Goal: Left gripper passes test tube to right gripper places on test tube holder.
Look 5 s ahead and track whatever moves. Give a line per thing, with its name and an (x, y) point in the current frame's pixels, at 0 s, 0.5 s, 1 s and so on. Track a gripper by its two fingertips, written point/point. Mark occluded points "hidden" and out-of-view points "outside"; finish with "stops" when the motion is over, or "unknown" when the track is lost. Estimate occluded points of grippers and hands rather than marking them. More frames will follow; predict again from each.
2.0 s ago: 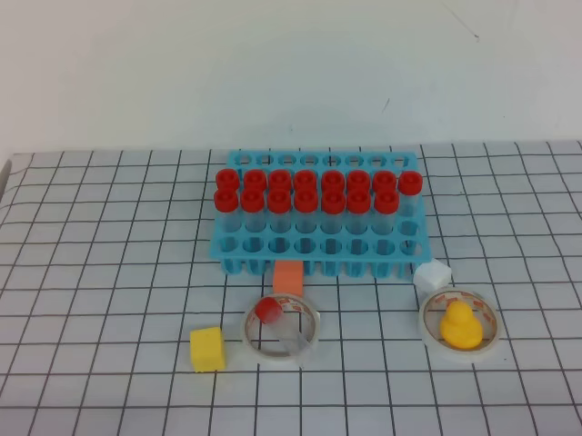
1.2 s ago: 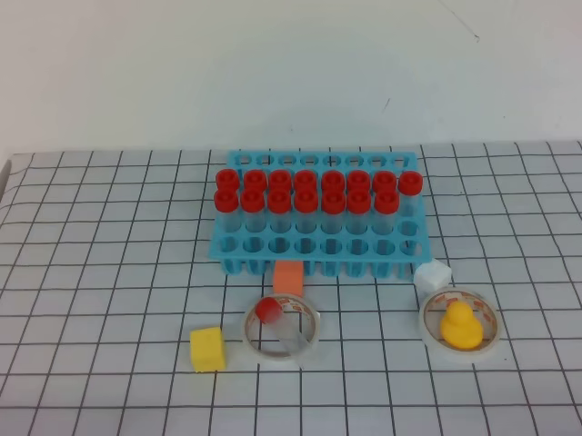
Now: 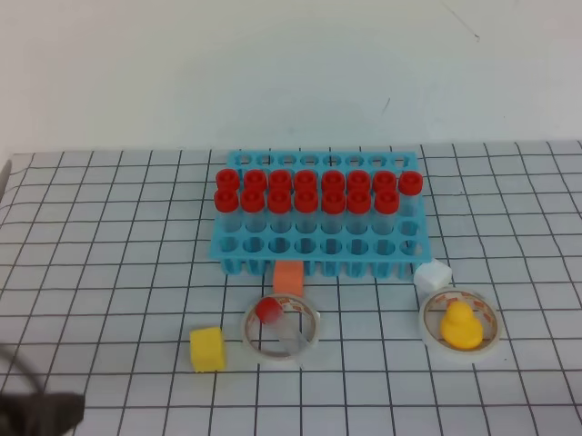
clear test tube with red cap: (285, 332) (285, 332) (285, 332) (285, 332) (286, 334) (288, 337) (266, 335) (253, 312) (264, 264) (269, 218) (252, 179)
left gripper: outside (96, 340)/(127, 352) (202, 335)/(239, 344) (271, 336)/(310, 338) (277, 343)/(312, 340) (276, 345)/(302, 347) (252, 338)/(276, 347) (241, 308)/(268, 324) (248, 257)/(278, 272) (250, 209)/(283, 222) (232, 169)/(268, 181)
right gripper: outside outside outside outside outside outside outside outside outside (489, 253)/(502, 230) (303, 179)/(330, 138)

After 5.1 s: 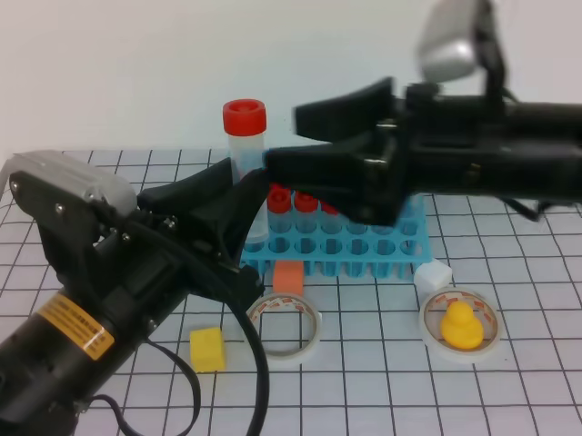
clear test tube with red cap: (248, 172) (248, 172) (248, 172) (282, 133) (354, 100) (407, 167) (411, 164) (425, 149) (445, 124) (452, 114) (415, 165)
left gripper: (228, 161)/(265, 173) (228, 161)/(265, 173) (228, 162)/(265, 174) (214, 188)/(253, 204) (193, 223)/(234, 246) outside outside outside outside outside outside
right gripper: (266, 164)/(296, 120) (215, 133)/(246, 94) (209, 134)/(229, 108) (247, 95)/(266, 72) (323, 64)/(342, 41) (376, 127)/(398, 104) (380, 125)/(402, 101) (394, 109)/(419, 88) (425, 87)/(449, 69) (440, 82)/(463, 67) (394, 137)/(422, 119)

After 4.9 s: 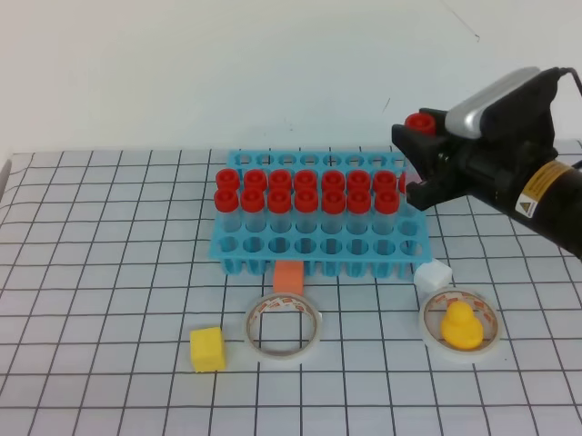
clear test tube with red cap: (415, 162) (415, 177) (416, 187) (416, 192) (414, 193) (423, 205) (420, 201) (418, 199) (415, 202) (414, 211) (412, 221)
right gripper: (394, 134)/(422, 115) (397, 150)/(424, 135) (400, 160)/(428, 147) (400, 165)/(429, 153) (397, 166)/(426, 154) (406, 180)/(436, 166) (405, 175)/(433, 163) (403, 173)/(431, 160) (398, 175)/(426, 163) (402, 175)/(433, 163) (407, 175)/(439, 163)

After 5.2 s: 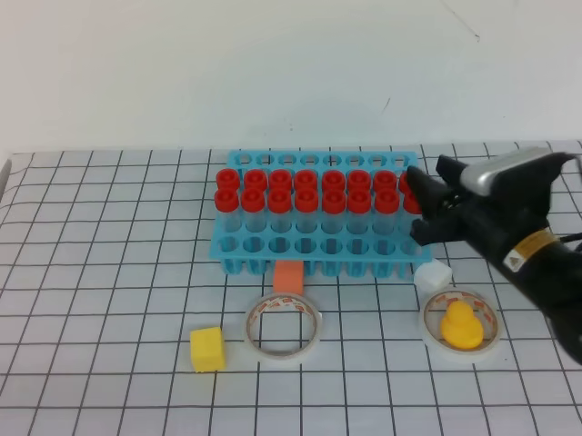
right gripper: (408, 175)/(441, 163) (429, 151)/(443, 134) outside outside outside outside outside outside outside outside outside

